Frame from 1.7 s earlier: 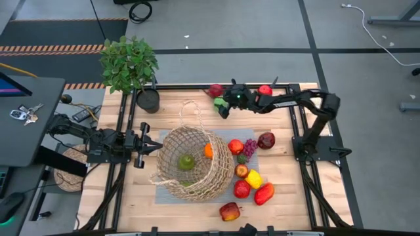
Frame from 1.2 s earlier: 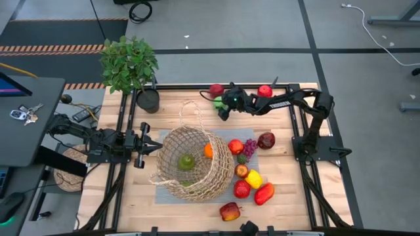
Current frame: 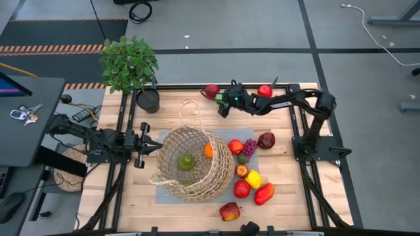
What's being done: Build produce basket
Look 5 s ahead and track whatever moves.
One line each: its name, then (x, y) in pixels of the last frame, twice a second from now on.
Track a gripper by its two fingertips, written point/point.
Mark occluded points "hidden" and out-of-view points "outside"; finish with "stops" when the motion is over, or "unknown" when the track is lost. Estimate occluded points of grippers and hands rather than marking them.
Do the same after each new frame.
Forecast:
green apple: (222, 100) (218, 116) (215, 130) (215, 138) (192, 146) (186, 154) (182, 154) (179, 152) (178, 160) (180, 151) (187, 150)
right gripper: (224, 94)/(219, 109) (218, 106)/(221, 124) (213, 118)/(222, 137) (211, 125)/(220, 146) (189, 134)/(196, 155) (183, 143)/(189, 165) (178, 144)/(184, 165) (175, 140)/(181, 162) (173, 149)/(180, 170) (178, 143)/(182, 159) (186, 141)/(190, 159)

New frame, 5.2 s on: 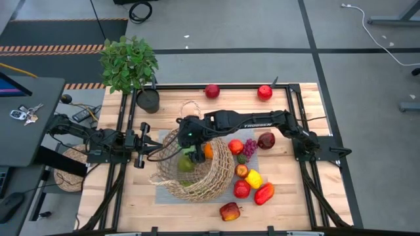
green apple: (190, 149) (198, 149) stops
right gripper: (188, 140)/(193, 159) (197, 122)/(199, 146) (220, 120)/(217, 144) (235, 139)/(233, 165) (232, 173)/(234, 198) (226, 201)/(233, 224) (228, 206)/(232, 229) (226, 209)/(233, 228) (226, 206)/(233, 224) (226, 202)/(234, 220) (228, 200)/(235, 217)

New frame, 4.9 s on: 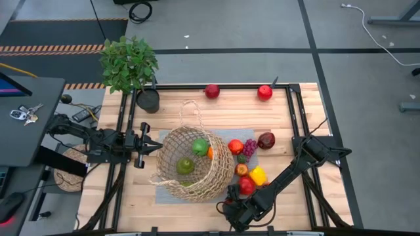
large red-yellow apple: (232, 208) (233, 207) (235, 200) (239, 170) (230, 157) (205, 154) (201, 145) (201, 150) (196, 140) (182, 145) (181, 153)
right gripper: (228, 200)/(235, 217) (229, 199)/(236, 216) (230, 192)/(236, 210) (234, 158)/(234, 183) (221, 144)/(224, 170) (196, 142)/(199, 167) (194, 138)/(202, 157) (194, 144)/(203, 164) (188, 133)/(196, 153) (175, 140)/(184, 157) (172, 149)/(184, 163)

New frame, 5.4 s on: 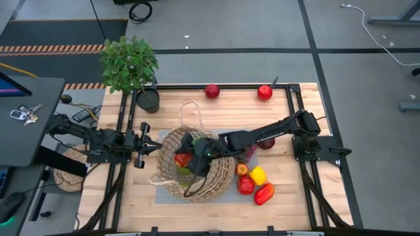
large red-yellow apple: (184, 157) (187, 152) (188, 147) (185, 154) (182, 159) stops
green pear: (185, 166) (185, 166) (185, 165) (187, 171) stops
right gripper: (177, 151)/(188, 166) (179, 145)/(190, 161) (181, 140)/(190, 157) (177, 133)/(183, 152) (186, 101)/(182, 123) (211, 86)/(206, 102) (241, 85)/(232, 100) (263, 84)/(252, 97) (268, 85)/(257, 99) stops

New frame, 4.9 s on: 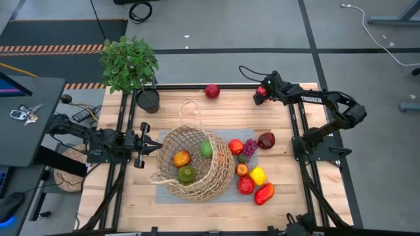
bright red apple: (264, 92) (258, 92) (242, 84) (244, 88) (220, 105) (212, 122) (204, 139) (195, 151) (180, 143) (176, 143) (179, 148)
right gripper: (268, 87)/(259, 100) (262, 85)/(254, 98) (248, 78)/(242, 90) (252, 81)/(249, 100) (227, 97)/(225, 117) (217, 116)/(218, 132) (206, 135)/(212, 147) (196, 148)/(204, 158) (184, 137)/(187, 154) (180, 135)/(182, 154) (181, 140)/(184, 157)

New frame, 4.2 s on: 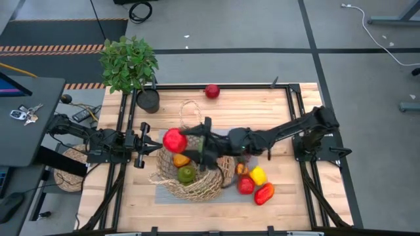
bright red apple: (175, 140) (177, 145) (180, 150) (182, 155) (195, 165) (207, 175) (214, 181) stops
right gripper: (180, 132)/(180, 152) (180, 137)/(183, 155) (181, 142)/(185, 158) (182, 146)/(187, 161) (187, 126)/(188, 144) (192, 106)/(190, 127) (205, 81)/(199, 100) (215, 81)/(209, 98) stops

